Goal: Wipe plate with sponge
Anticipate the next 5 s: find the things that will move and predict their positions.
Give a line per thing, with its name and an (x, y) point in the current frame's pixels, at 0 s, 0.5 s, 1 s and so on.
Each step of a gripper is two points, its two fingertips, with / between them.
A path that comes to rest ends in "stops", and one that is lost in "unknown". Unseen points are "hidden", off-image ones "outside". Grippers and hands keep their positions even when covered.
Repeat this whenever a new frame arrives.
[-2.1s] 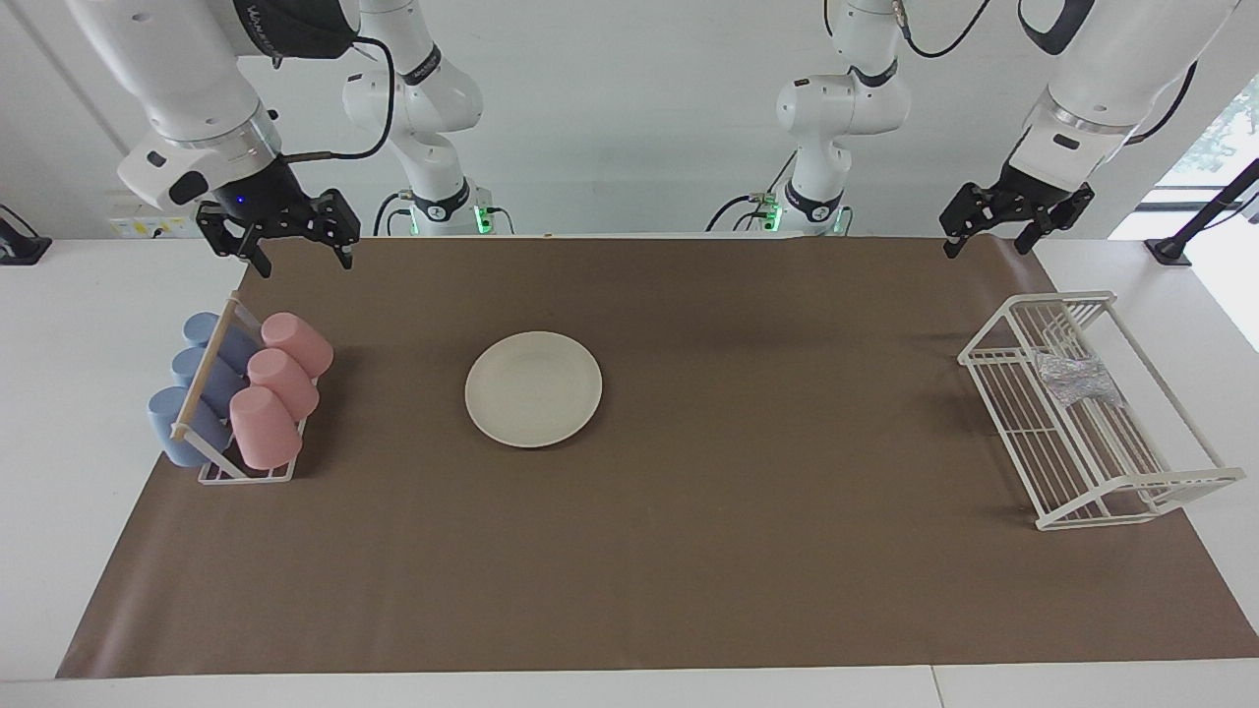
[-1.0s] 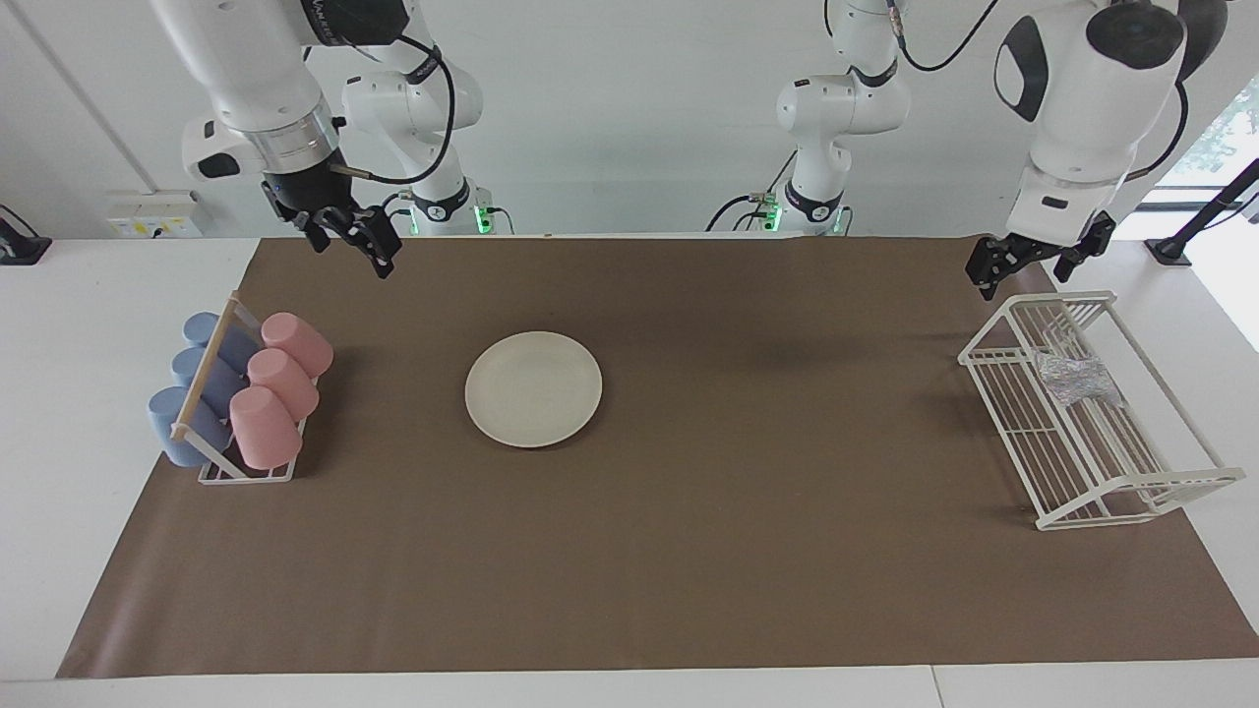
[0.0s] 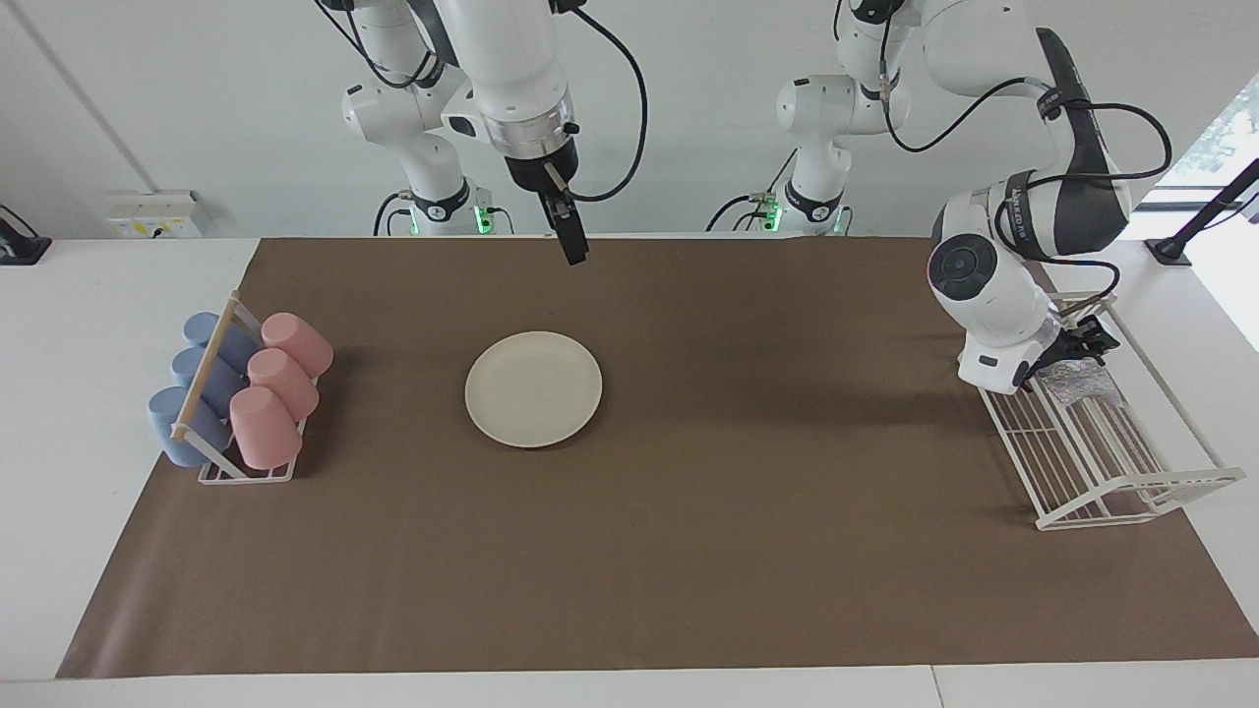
silvery mesh sponge: (1076, 380) (1076, 380) (1078, 380) (1088, 382) (1068, 359) (992, 319) (906, 292) (849, 287) (792, 281) (746, 277) (731, 276)
robot's left gripper: (1033, 385)/(1099, 359) (1042, 384)/(1092, 364) (1046, 386)/(1089, 368) (1068, 379)/(1070, 378) (1058, 342)/(1059, 342) (979, 297)/(981, 297) (899, 275)/(899, 275) (824, 277)/(824, 278) (788, 273)/(787, 274) (763, 267)/(763, 267) (760, 267)/(760, 268)
robot's right gripper: (563, 212)/(586, 260) (592, 220)/(611, 266) (643, 234)/(647, 283) (668, 262)/(671, 310) (692, 279)/(697, 324) (675, 268)/(686, 310) (674, 263)/(687, 304) (670, 264)/(682, 305) (669, 257)/(681, 306) (674, 257)/(684, 306) (698, 262)/(706, 309)

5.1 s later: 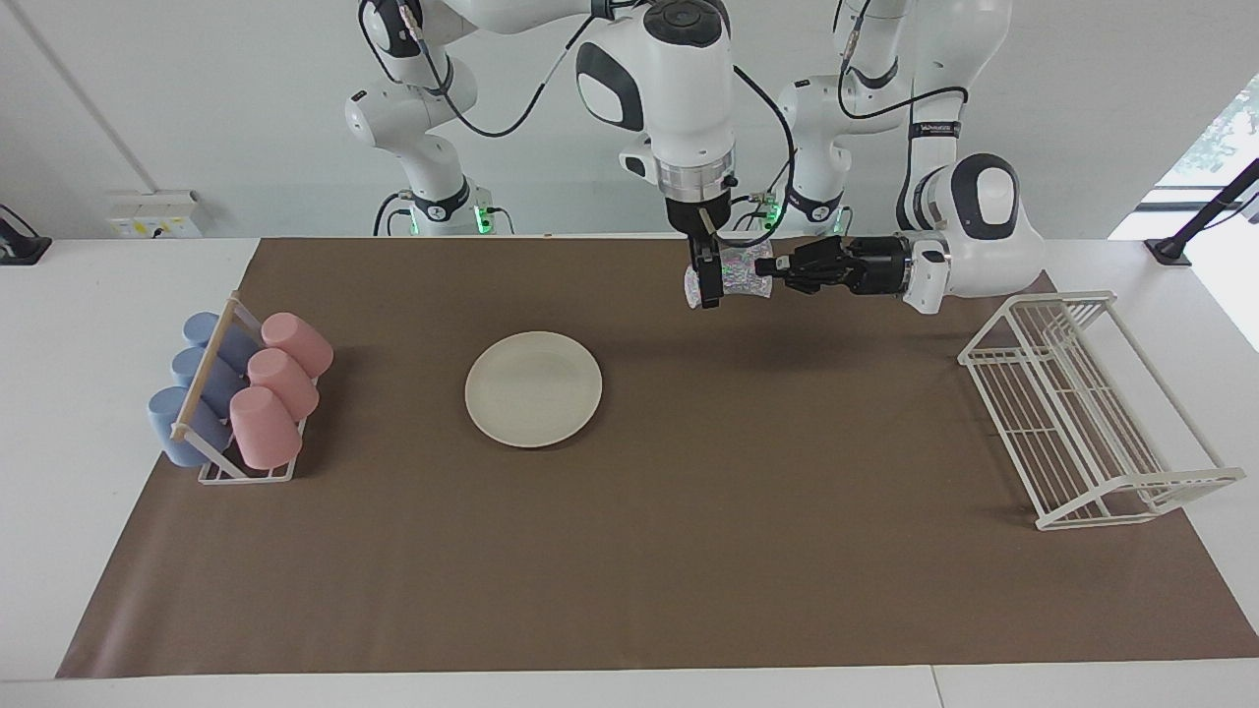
silvery mesh sponge: (728, 275) (726, 273) (728, 273) (721, 276) (671, 306) (589, 365) (570, 373) (525, 391) (546, 381) (561, 372) (518, 392)
robot's left gripper: (760, 267)/(760, 268) (760, 267)/(760, 268) (760, 267)/(759, 268) (760, 264)/(756, 271) (771, 269)/(773, 294) (792, 311)/(813, 330) (801, 319)/(826, 336) (802, 322)/(825, 334) (808, 326)/(831, 338) (810, 335)/(835, 346) (812, 336)/(837, 346)
robot's right gripper: (701, 260)/(710, 306) (710, 251)/(721, 291) (721, 273)/(724, 287) (719, 278)/(720, 283) (636, 325)/(638, 331) (583, 371)/(584, 376) (561, 381)/(563, 385) (515, 400)/(517, 403) (559, 381)/(562, 385) (550, 386)/(552, 389) (512, 399)/(515, 403)

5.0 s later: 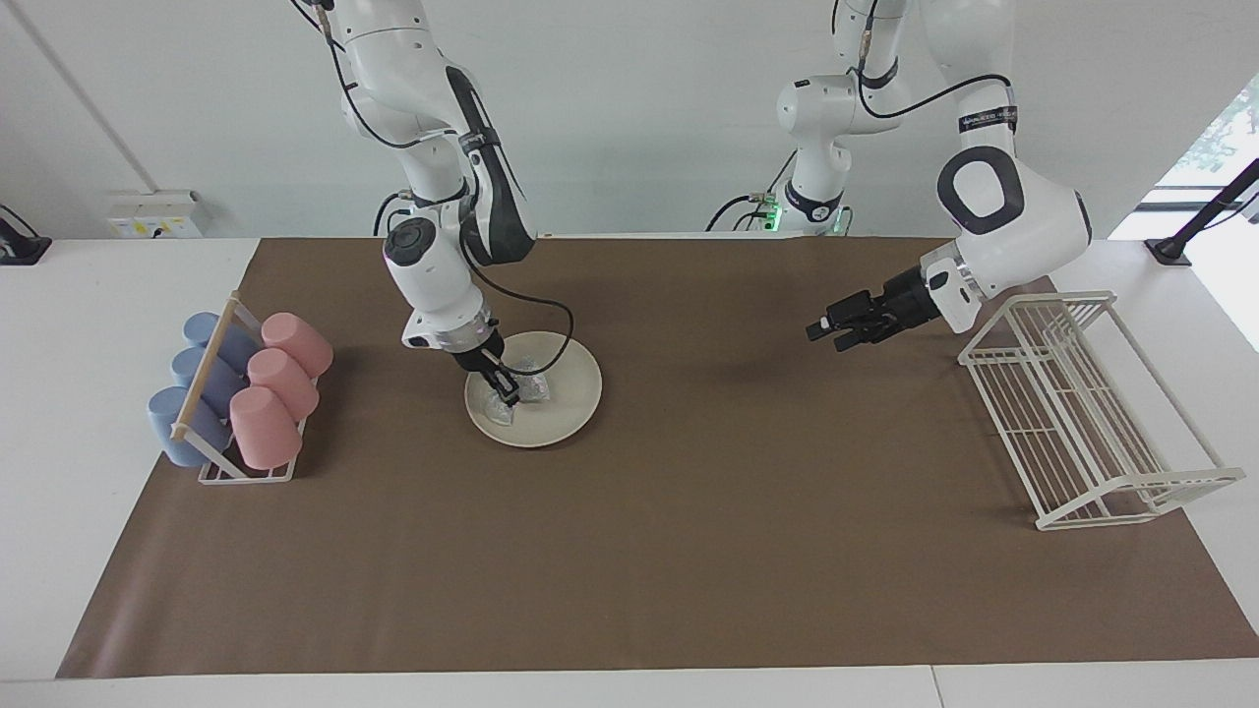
silvery mesh sponge: (515, 393) (561, 376) (581, 368) (612, 338) (650, 303) (665, 294) (667, 293) (667, 293) (666, 294) (693, 317) (727, 343)
robot's left gripper: (812, 336)/(837, 346) (812, 336)/(837, 347) (814, 337)/(839, 347) (806, 329)/(826, 342) (779, 297)/(786, 317) (738, 273)/(746, 299) (698, 273)/(710, 296) (692, 284)/(693, 285) (694, 285)/(694, 286) (710, 298)/(711, 299) (778, 348)/(779, 348)
robot's right gripper: (511, 400)/(514, 403) (573, 374)/(575, 378) (581, 376)/(583, 380) (623, 342)/(625, 347) (648, 303)/(649, 308) (660, 299)/(662, 304) (660, 300)/(661, 304) (659, 301)/(660, 305) (655, 293)/(662, 315) (595, 280)/(637, 310) (479, 278)/(536, 293)

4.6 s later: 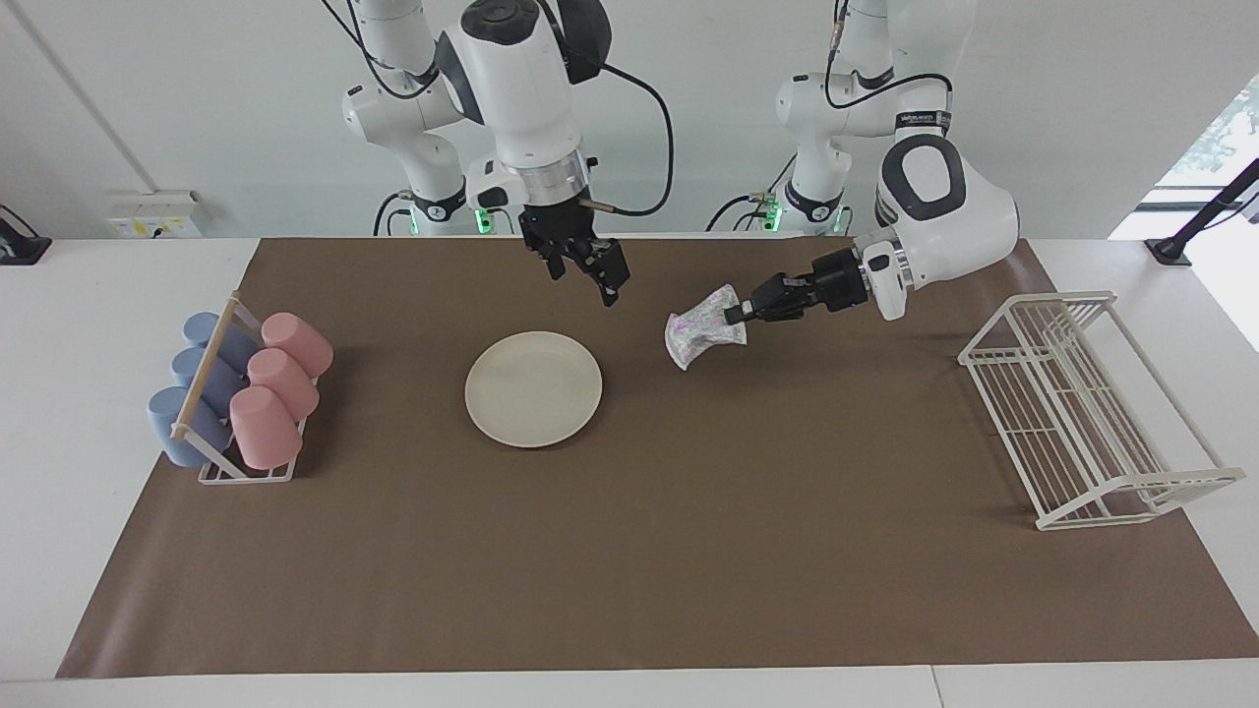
silvery mesh sponge: (704, 326) (740, 349) (853, 360) (932, 349) (997, 324) (1059, 326) (1089, 356) (1088, 379) (1080, 384) stops
robot's left gripper: (729, 316)/(729, 317) (803, 355)/(804, 355) (878, 358)/(880, 358) (920, 337)/(923, 337) (993, 304)/(996, 303) (1042, 311)/(1044, 309) (1065, 366)/(1067, 365) (1062, 381)/(1064, 379) (1055, 385)/(1060, 382) (1027, 401)/(1080, 367) (1022, 389)/(1081, 350)
robot's right gripper: (563, 279)/(611, 303) (445, 280)/(504, 291) (370, 287)/(435, 283) (354, 276)/(422, 273) (336, 276)/(404, 272) (300, 277)/(367, 276) (290, 275)/(359, 274) stops

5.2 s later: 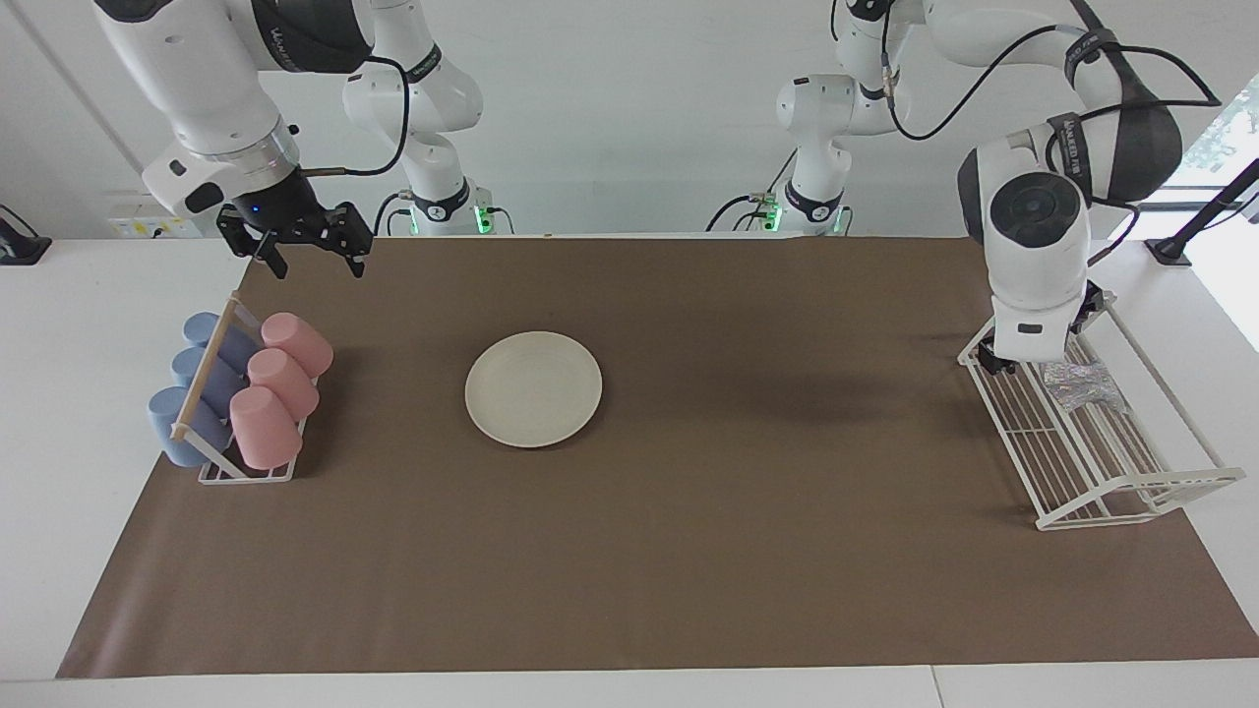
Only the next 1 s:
robot's left gripper: (1013, 367)/(1072, 330) (992, 291)/(1051, 270) (954, 269)/(1014, 261)

